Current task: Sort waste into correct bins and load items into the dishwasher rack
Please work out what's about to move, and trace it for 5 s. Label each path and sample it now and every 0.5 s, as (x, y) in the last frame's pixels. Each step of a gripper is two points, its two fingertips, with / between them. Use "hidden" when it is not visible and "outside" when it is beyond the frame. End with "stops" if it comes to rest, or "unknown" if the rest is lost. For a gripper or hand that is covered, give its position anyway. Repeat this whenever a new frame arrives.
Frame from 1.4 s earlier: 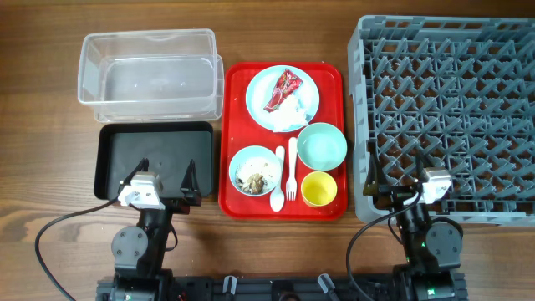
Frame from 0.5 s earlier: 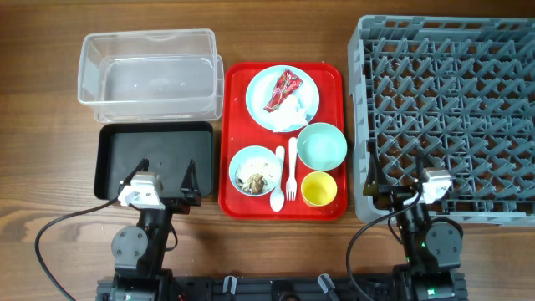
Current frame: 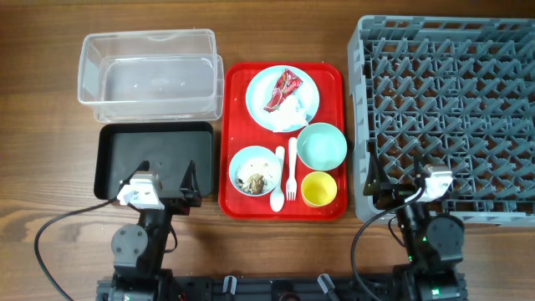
red wrapper: (283, 89) (283, 89) (283, 89) (283, 89) (283, 89) (186, 17) (138, 81) (138, 81) (138, 81) hidden (138, 81)
crumpled white napkin: (290, 115) (290, 115) (290, 115) (290, 115) (290, 114) (211, 47) hidden hidden (159, 85) hidden (159, 85)
white tissue wad: (286, 107) hidden hidden hidden hidden (264, 94) (264, 94) (252, 77) (240, 60) (202, 88) (193, 95)
left gripper: (145, 161)/(192, 161) (197, 132)/(227, 143) (249, 104)/(262, 125) (290, 85)/(288, 110) (286, 100)/(283, 110) (199, 42)/(199, 52) (221, 54)/(221, 82) (230, 59)/(229, 79) (239, 64)/(237, 76) (207, 71)/(209, 94) (271, 133)/(258, 145)
right gripper: (372, 152)/(418, 154) (374, 152)/(402, 165) (376, 151)/(386, 175) (378, 150)/(374, 184) stops

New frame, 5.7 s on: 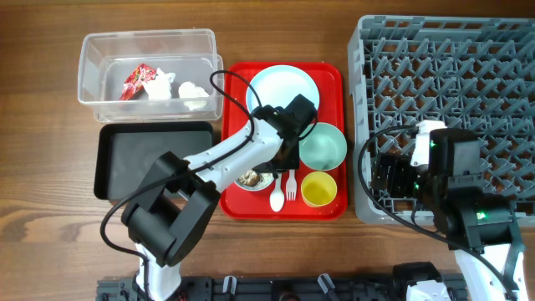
light blue bowl: (253, 166) (226, 148) (202, 142) (179, 136) (171, 133) (208, 133) (238, 139) (244, 150) stops
rice and food scraps: (253, 173) (225, 155) (197, 160) (169, 166) (163, 166) stops
yellow cup: (318, 189) (318, 189) (318, 189) (318, 189) (318, 189) (318, 189) (318, 189) (318, 189) (313, 193) (304, 122) (351, 119)
left gripper: (283, 162)/(275, 162) (255, 142)/(247, 143) (215, 133)/(209, 137) (174, 125)/(171, 131) (164, 121)/(161, 128) (217, 125)/(214, 132) (275, 142)/(269, 152) (311, 164)/(301, 181) (309, 180)/(303, 187) (288, 114)/(285, 127) (271, 102)/(269, 118)
right gripper: (379, 156)/(374, 189) (379, 156)/(374, 189) (379, 156)/(374, 189) (379, 156)/(374, 189) (379, 156)/(374, 189) (379, 156)/(374, 189) (379, 156)/(374, 189) (379, 156)/(374, 189) (379, 156)/(374, 189) (343, 118)/(333, 151) (361, 108)/(354, 142)

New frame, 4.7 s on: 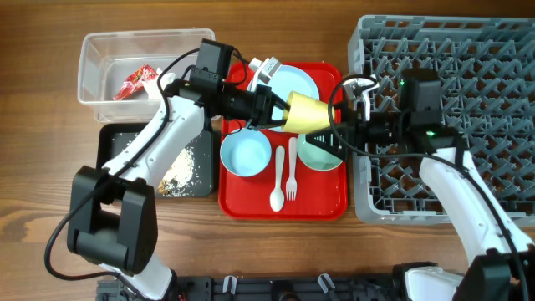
yellow cup: (307, 114) (381, 122) (454, 131) (513, 142) (511, 160) (511, 167) (511, 167) hidden (511, 167) stops
green bowl: (321, 146) (321, 146) (321, 146) (321, 146) (321, 146) (321, 146) (319, 134) hidden hidden hidden hidden
left gripper: (289, 106)/(285, 123) (260, 100)/(259, 115) (230, 94)/(233, 108) (207, 89)/(212, 103) (208, 94)/(213, 107) (209, 95)/(214, 110) (209, 95)/(214, 110) (209, 95)/(214, 110) (209, 95)/(214, 110) (209, 95)/(214, 110) (207, 91)/(216, 110)
right gripper: (322, 104)/(308, 138) (387, 111)/(385, 145) (453, 119)/(462, 152) (499, 119)/(514, 150) (468, 89)/(466, 112) (368, 101)/(369, 119) (322, 112)/(329, 123) (412, 83)/(417, 91) (479, 69)/(485, 77) (476, 68)/(483, 85) (371, 73)/(374, 94)

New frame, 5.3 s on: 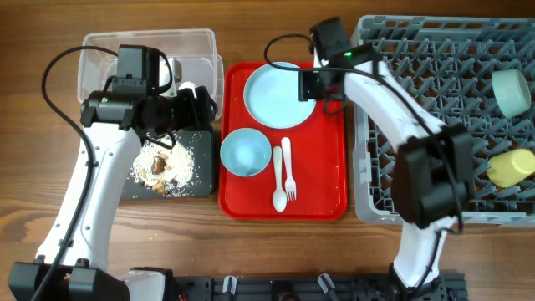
light blue bowl: (246, 152) (246, 152) (246, 152) (246, 152) (246, 152) (257, 143) (326, 73) hidden hidden hidden (443, 62)
light blue plate: (280, 95) (328, 71) (445, 31) (479, 71) stops
left gripper: (206, 89)/(217, 110) (206, 89)/(217, 110) (206, 89)/(217, 110) (199, 90)/(211, 113) (181, 96)/(193, 120) (168, 99)/(182, 124) (169, 97)/(183, 123) (169, 94)/(184, 120) stops
right gripper: (303, 78)/(303, 99) (351, 69)/(351, 78) (450, 33)/(451, 42) (421, 72)/(426, 81) (323, 113)/(333, 122) (273, 134)/(279, 139) (355, 66)/(359, 76) (434, 51)/(439, 59) (416, 59)/(421, 66) (398, 66)/(405, 73) (390, 71)/(399, 79)

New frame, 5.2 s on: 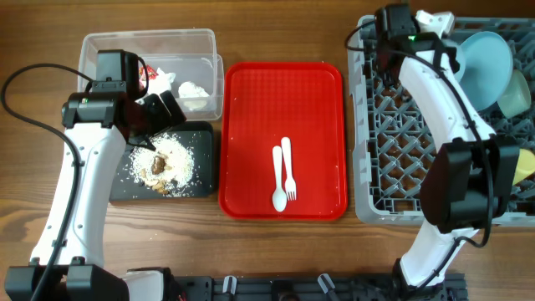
light blue bowl: (443, 62) (430, 71) (414, 79) (404, 84) stops
white fork: (288, 169) (288, 169) (288, 169) (302, 164) (334, 153) (367, 142) hidden hidden hidden hidden hidden
white spoon: (278, 179) (278, 179) (278, 179) (278, 179) (278, 179) (278, 179) (278, 179) (278, 179) (279, 179) (297, 171) (362, 143)
left gripper: (169, 92)/(185, 120) (169, 92)/(185, 120) (169, 92)/(185, 120) (169, 92)/(185, 120) (169, 92)/(185, 120) (169, 92)/(185, 120) (169, 92)/(185, 120) (169, 92)/(185, 120) (169, 92)/(185, 120) (176, 92)/(191, 120) (203, 92)/(215, 123)
right gripper: (386, 74)/(396, 82) (357, 91)/(365, 106) (324, 109)/(328, 130) (314, 122)/(317, 144) (339, 130)/(344, 143) (365, 137)/(372, 141) (350, 123)/(353, 140) (295, 160)/(308, 170) (272, 190)/(288, 189) (293, 182)/(301, 181) (358, 154)/(367, 155)

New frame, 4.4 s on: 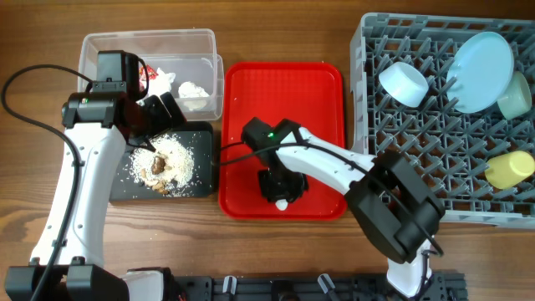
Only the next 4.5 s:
white spoon: (280, 178) (345, 151) (374, 143) (373, 147) stops
left gripper: (169, 92)/(185, 120) (196, 92)/(209, 122) (218, 92)/(227, 125) (227, 116)/(230, 149) (219, 153)/(220, 186) (211, 170)/(211, 205) (211, 170)/(211, 205) (200, 167)/(209, 196) (169, 159)/(203, 171) (152, 158)/(198, 161)
right gripper: (276, 189)/(284, 188) (341, 162)/(349, 162) (360, 122)/(364, 138) (352, 110)/(352, 141) (363, 138)/(363, 173) (379, 152)/(398, 175) (383, 149)/(436, 143) (373, 156)/(420, 154) stops

